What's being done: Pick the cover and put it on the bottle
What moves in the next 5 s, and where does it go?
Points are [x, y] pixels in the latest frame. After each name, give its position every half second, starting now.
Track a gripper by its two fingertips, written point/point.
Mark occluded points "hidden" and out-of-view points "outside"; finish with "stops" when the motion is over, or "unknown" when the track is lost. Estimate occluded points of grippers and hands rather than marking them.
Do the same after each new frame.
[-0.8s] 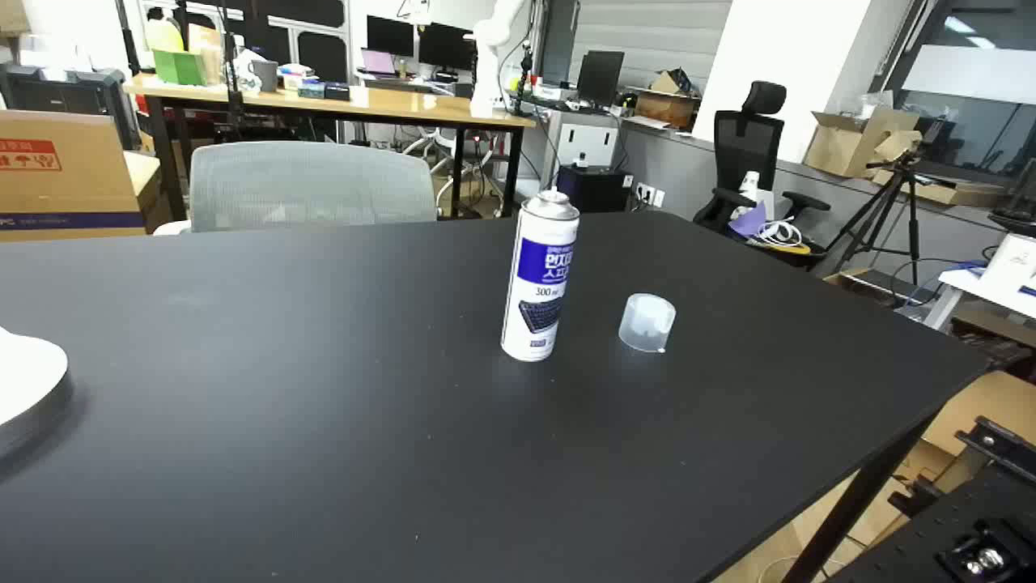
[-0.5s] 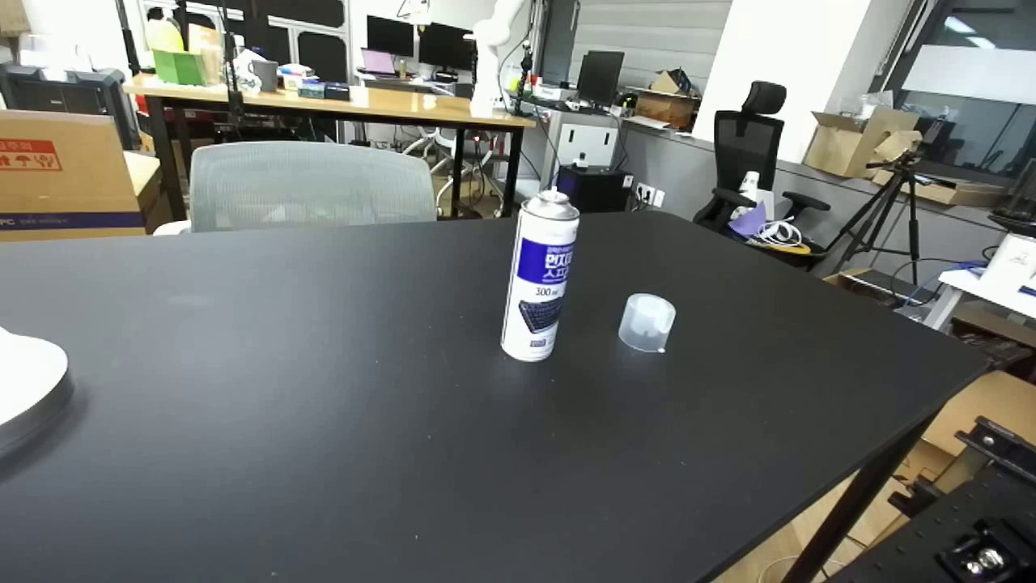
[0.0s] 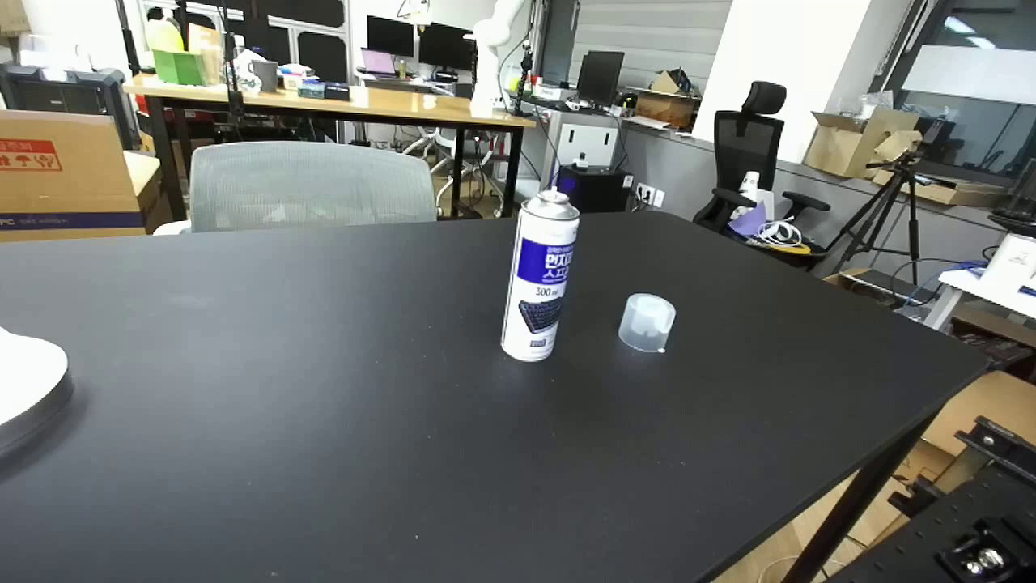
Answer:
gripper: outside outside [798, 67]/[763, 81] [783, 94]/[757, 106] [752, 125]/[704, 131] [739, 199]/[692, 209] [729, 232]/[683, 240] [728, 246]/[684, 263] [701, 269]/[660, 289] [686, 290]/[644, 310] [675, 302]/[637, 319]

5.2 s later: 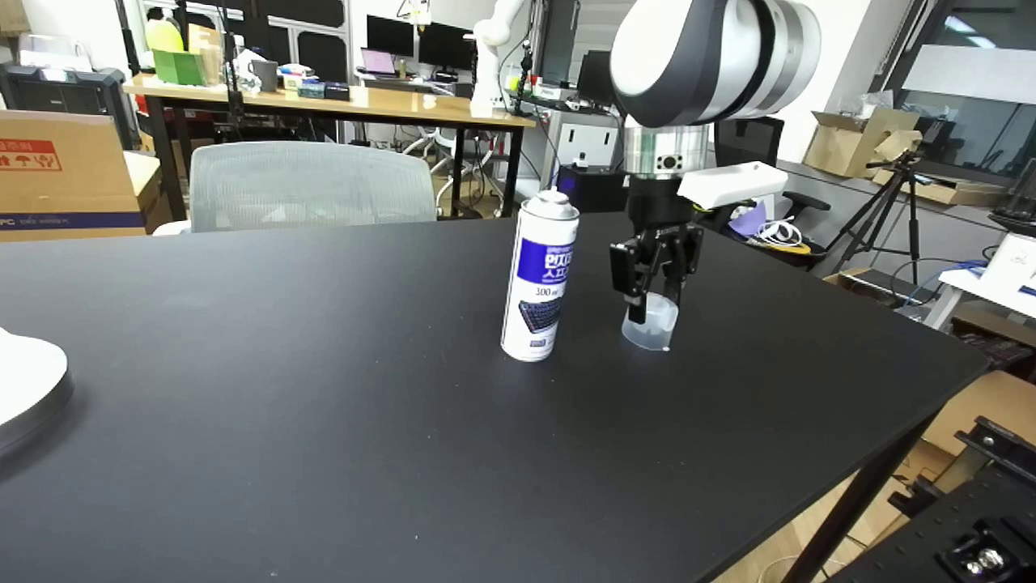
translucent plastic cap: [651, 322] [645, 295] [635, 196] [592, 141] [568, 141] [568, 150] [560, 170] [554, 176] [549, 179] stops
gripper: [669, 307]/[639, 320] [664, 281]/[634, 293] [654, 183]/[622, 191] [614, 124]/[580, 131] [586, 129]/[556, 130] [585, 140]/[557, 140] [579, 155]/[552, 160] [571, 160]/[546, 168] [565, 161]/[540, 169] [571, 151]/[536, 162] [573, 149]/[539, 161]

